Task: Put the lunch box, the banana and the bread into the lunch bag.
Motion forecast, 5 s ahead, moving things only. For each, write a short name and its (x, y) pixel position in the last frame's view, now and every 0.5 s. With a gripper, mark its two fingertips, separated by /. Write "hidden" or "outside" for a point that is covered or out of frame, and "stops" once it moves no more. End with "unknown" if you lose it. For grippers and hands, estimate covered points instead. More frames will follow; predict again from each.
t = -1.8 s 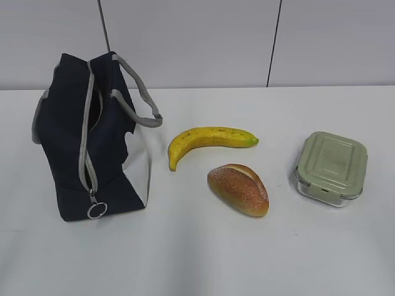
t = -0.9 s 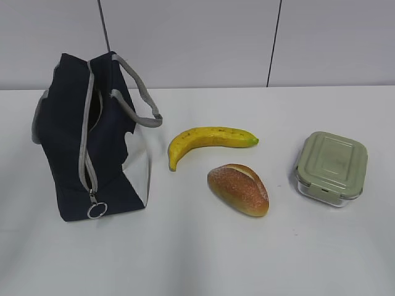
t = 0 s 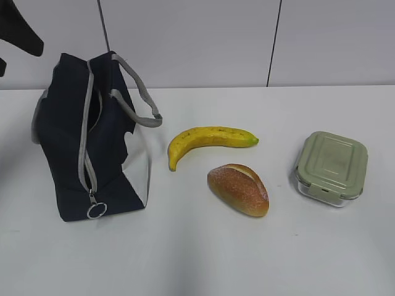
robot's left gripper: (9, 68)/(39, 52) (41, 84)/(63, 71) (51, 88)/(72, 75) (62, 91)/(69, 87) (69, 87)/(69, 87) (73, 88)/(73, 88) stops
robot's right gripper: outside outside outside outside outside outside outside outside outside (328, 157)/(360, 161) (374, 152)/outside

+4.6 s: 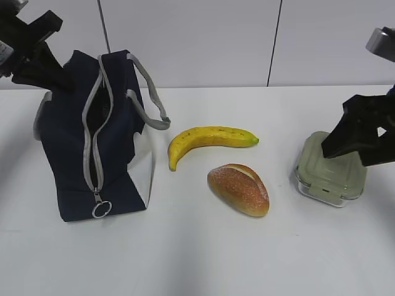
navy lunch bag: (98, 137) (98, 137) (99, 136) (99, 136) (99, 136) (99, 136) (100, 136) (102, 135) (106, 132) stops
green-lidded lunch box: (331, 168) (331, 168) (331, 168) (331, 168) (326, 167) (321, 163) (321, 151) (309, 125) (274, 88) (219, 78) (164, 67)
robot's left gripper: (74, 89)/(74, 89) (74, 89)/(74, 89) (76, 87)/(76, 87) (76, 87)/(76, 87) (76, 88)/(76, 88) (76, 88)/(76, 88) (77, 88)/(77, 88) (81, 82)/(81, 82) (85, 77)/(85, 77) (88, 73)/(89, 73) (89, 73)/(89, 73)
robot's right gripper: (325, 155)/(356, 159) (382, 147)/outside (361, 155)/(384, 171) (342, 167)/(360, 184) (333, 168)/(346, 183) (332, 165)/(340, 177) (331, 153)/(339, 164) (320, 135)/(327, 148) (283, 67)/(291, 82) (213, 5)/(225, 25) (171, 43)/(187, 58)

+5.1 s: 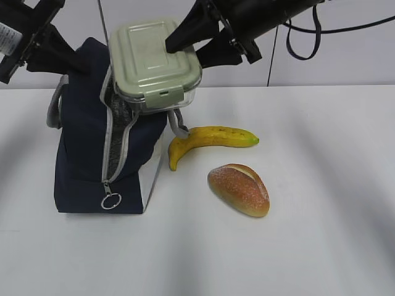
green-lidded lunch box: (155, 65) (161, 89) (141, 101) (123, 116) (112, 137) (108, 153) (109, 160) (109, 160) (109, 160) (106, 161) (105, 161)
robot's left gripper: (89, 73)/(89, 73) (90, 72)/(90, 72) (90, 73)/(90, 73) (90, 73)/(90, 73) (89, 75)/(89, 75) (91, 79)/(91, 79) (90, 80)/(90, 80) (90, 82)/(90, 82) (90, 83)/(90, 83) (89, 84)/(89, 84) (88, 86)/(88, 86)
robot's right gripper: (168, 51)/(184, 66) (171, 74)/(187, 83) (143, 85)/(162, 90) (114, 107)/(135, 111) (105, 131)/(126, 132) (101, 148)/(122, 149) (114, 107)/(142, 109) (159, 45)/(187, 43) (242, 83)/(269, 74) (260, 113)/(274, 95) (223, 125)/(229, 104)

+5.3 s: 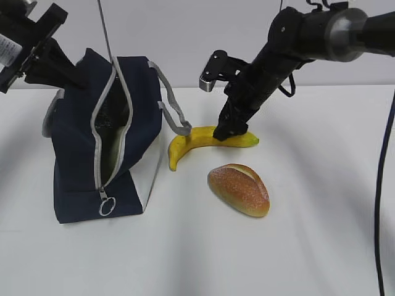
navy lunch bag: (104, 136) (104, 136) (104, 136) (104, 136) (108, 134) (110, 132) stops
yellow banana: (209, 141) (209, 140) (209, 135) (221, 127) (257, 82) (254, 30) (211, 38) (161, 67) (138, 91) (140, 108) (133, 120)
robot's left gripper: (87, 87)/(87, 87) (87, 87)/(87, 87) (87, 88)/(87, 88) (87, 88)/(87, 88) (90, 84)/(90, 84) (93, 79)/(93, 79) stops
robot's right gripper: (216, 138)/(221, 117) (211, 144)/(216, 125) (211, 143)/(214, 132) (217, 134)/(220, 124) (271, 99)/(277, 90) (244, 25)/(255, 26) (192, 49)/(207, 54) (162, 85)/(179, 95) (143, 112)/(160, 121) (133, 112)/(151, 119) (94, 108)/(125, 116)

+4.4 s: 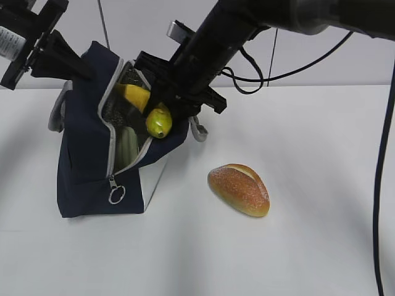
yellow banana: (141, 105) (135, 117) (129, 129) stops
brown bread roll: (238, 190) (238, 190) (238, 190) (238, 190) (238, 190) (238, 190) (238, 190) (239, 190) (239, 192) (217, 145) (193, 93)
robot's right gripper: (147, 116)/(164, 123) (103, 108)/(124, 114) (95, 106)/(131, 111) (142, 63)/(175, 56) (185, 85)/(215, 69) (241, 159)/(264, 139) (250, 180)/(272, 160) (233, 201)/(252, 180) (231, 196)/(243, 183) (258, 165)/(271, 151) (209, 83)/(227, 77)

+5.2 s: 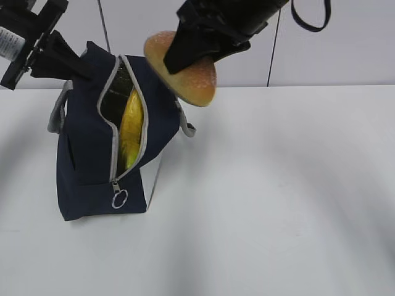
navy lunch bag: (112, 131) (113, 131) (113, 131) (113, 131) (113, 131) (113, 131) (114, 131) (114, 131) (145, 103) (174, 100) (176, 109)
yellow banana: (131, 128) (131, 130) (132, 131) (134, 130) (134, 129) (134, 129) (135, 129) (136, 129) (165, 111) (191, 101) (192, 110)
brown bread roll: (181, 68) (151, 92) (125, 110) (112, 115) hidden hidden hidden hidden (162, 113) (173, 124) (173, 132)
robot's left gripper: (94, 79)/(94, 79) (94, 79)/(94, 79) (94, 78)/(94, 78) (94, 78)/(94, 78) (94, 78)/(94, 78) (94, 78)/(94, 78) (94, 78)/(94, 78) (94, 78)/(94, 78) (102, 64)/(102, 64) (139, 55)/(139, 55) (149, 62)/(149, 62)
robot's right gripper: (170, 69)/(190, 66) (133, 106)/(153, 105) (115, 99)/(137, 101) (97, 114)/(127, 114) (113, 98)/(143, 93) (166, 54)/(193, 55) (160, 86)/(179, 90) (165, 102)/(168, 102) (177, 74)/(177, 74) (212, 51)/(212, 51) (218, 81)/(219, 81)

